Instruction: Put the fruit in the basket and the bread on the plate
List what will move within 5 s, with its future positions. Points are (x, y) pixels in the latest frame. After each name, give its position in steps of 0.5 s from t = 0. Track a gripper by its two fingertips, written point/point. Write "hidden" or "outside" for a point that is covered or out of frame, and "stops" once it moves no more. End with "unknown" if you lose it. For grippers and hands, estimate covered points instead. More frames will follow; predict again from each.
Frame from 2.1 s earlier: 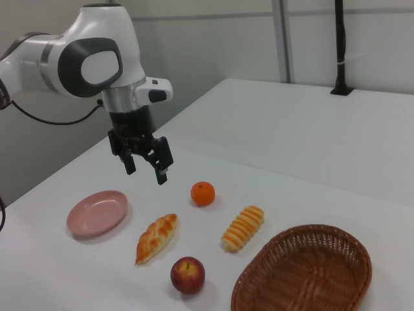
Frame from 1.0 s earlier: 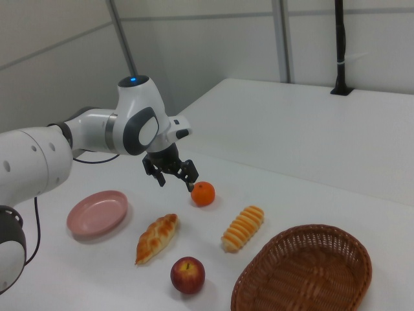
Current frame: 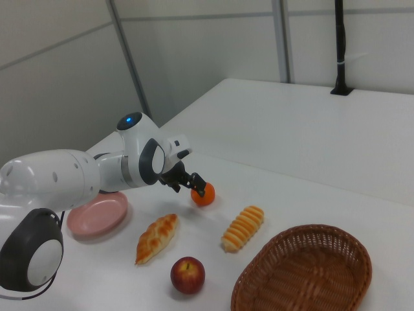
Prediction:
orange: (202, 194) (201, 193) (201, 192) (220, 194) (251, 198) (278, 231) (298, 278) stops
gripper: (203, 195)/(181, 191) (211, 199)/(189, 195) (210, 194)/(192, 191) (220, 175)/(204, 168) (254, 179)/(238, 172) (306, 240)/(285, 228) (310, 288)/(288, 273) (310, 272)/(280, 257) (260, 226)/(233, 217) (248, 240)/(223, 232) (243, 243)/(231, 238)

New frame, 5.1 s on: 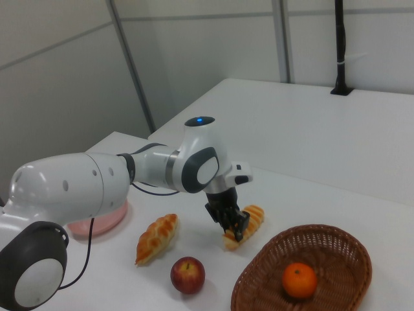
striped bread roll: (244, 227) (190, 212) (137, 197) (107, 194) (109, 207) (110, 212) stops
gripper: (240, 240)/(231, 236) (191, 200)/(182, 198) (129, 192)/(120, 191) (102, 204)/(92, 204) (108, 208)/(89, 208) (124, 200)/(104, 199) (175, 222)/(154, 221) (197, 254)/(170, 252) (202, 274)/(174, 271) (203, 275)/(175, 270) (202, 282)/(173, 277)

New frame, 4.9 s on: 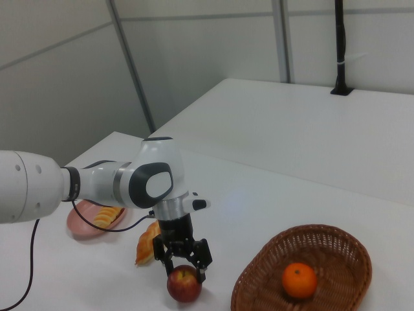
red apple: (184, 284) (196, 260) (208, 236) (233, 251) (260, 276) (288, 301) stops
braided bread: (157, 238) (157, 238) (157, 238) (157, 238) (157, 238) (157, 238) (157, 238) (157, 238) (156, 233) (154, 226) (153, 218)
gripper: (202, 281)/(173, 276) (200, 286)/(172, 282) (216, 245)/(189, 238) (276, 277)/(244, 263) (308, 309)/(275, 292) (281, 255)/(248, 242) (188, 217)/(160, 211) (165, 238)/(139, 234) (163, 247)/(142, 244) (158, 246)/(150, 244) (152, 227)/(149, 226)

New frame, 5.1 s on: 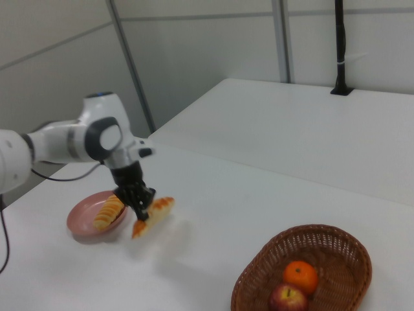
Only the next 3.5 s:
braided bread: (153, 216) (120, 221) (87, 226) (81, 227) stops
gripper: (145, 218)/(142, 218) (94, 199)/(91, 199) (86, 205)/(83, 205) (94, 196)/(86, 197) (104, 175)/(85, 176) (143, 164)/(119, 161) (166, 182)/(140, 170) (171, 188)/(146, 175)

